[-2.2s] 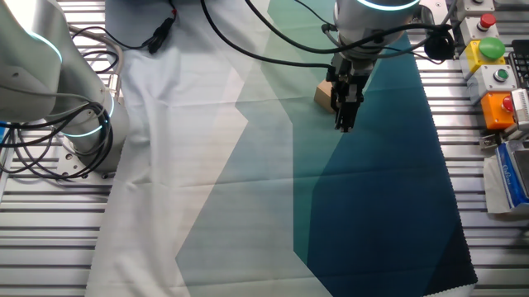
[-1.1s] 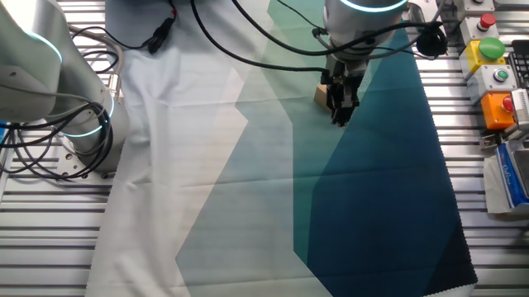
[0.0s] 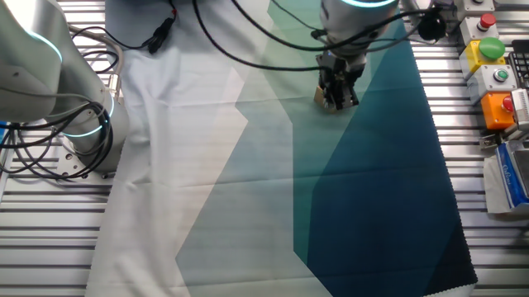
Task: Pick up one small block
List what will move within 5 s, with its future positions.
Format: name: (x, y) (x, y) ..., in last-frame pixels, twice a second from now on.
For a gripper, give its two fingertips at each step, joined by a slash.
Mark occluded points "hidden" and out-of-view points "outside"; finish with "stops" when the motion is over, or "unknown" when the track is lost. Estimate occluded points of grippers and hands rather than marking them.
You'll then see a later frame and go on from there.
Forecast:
gripper: (330, 103)/(330, 103) (328, 100)/(328, 100) (329, 105)/(329, 105) (333, 104)/(333, 104) (345, 103)/(345, 103) (346, 92)/(352, 101) (345, 87)/(353, 100) (335, 74)/(351, 100) (330, 75)/(345, 101) stops

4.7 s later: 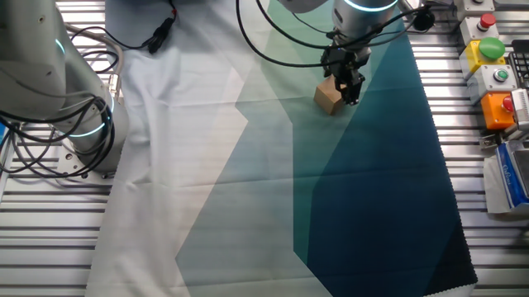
gripper: (328, 77)/(343, 102) (328, 77)/(343, 102) (327, 77)/(344, 102) (324, 80)/(343, 103) (323, 81)/(342, 104) (324, 82)/(341, 103) (328, 82)/(342, 100) (329, 77)/(343, 95) (322, 76)/(337, 96) (324, 83)/(341, 103) (325, 93)/(343, 114)

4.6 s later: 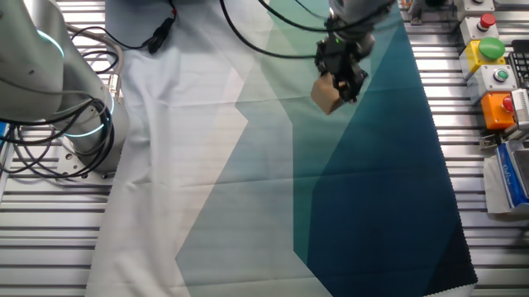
small wooden block: (329, 92) (331, 101) (332, 109) (341, 114) (340, 111) (341, 103) (341, 91) (339, 79) (341, 70) (339, 75) (330, 87)
gripper: (324, 86)/(341, 107) (325, 93)/(343, 115) (327, 96)/(345, 118) (334, 99)/(354, 123) (334, 98)/(353, 121) (336, 87)/(353, 110) (335, 78)/(351, 100) (334, 64)/(348, 86) (339, 57)/(352, 79) (336, 64)/(348, 87) (328, 75)/(341, 99)

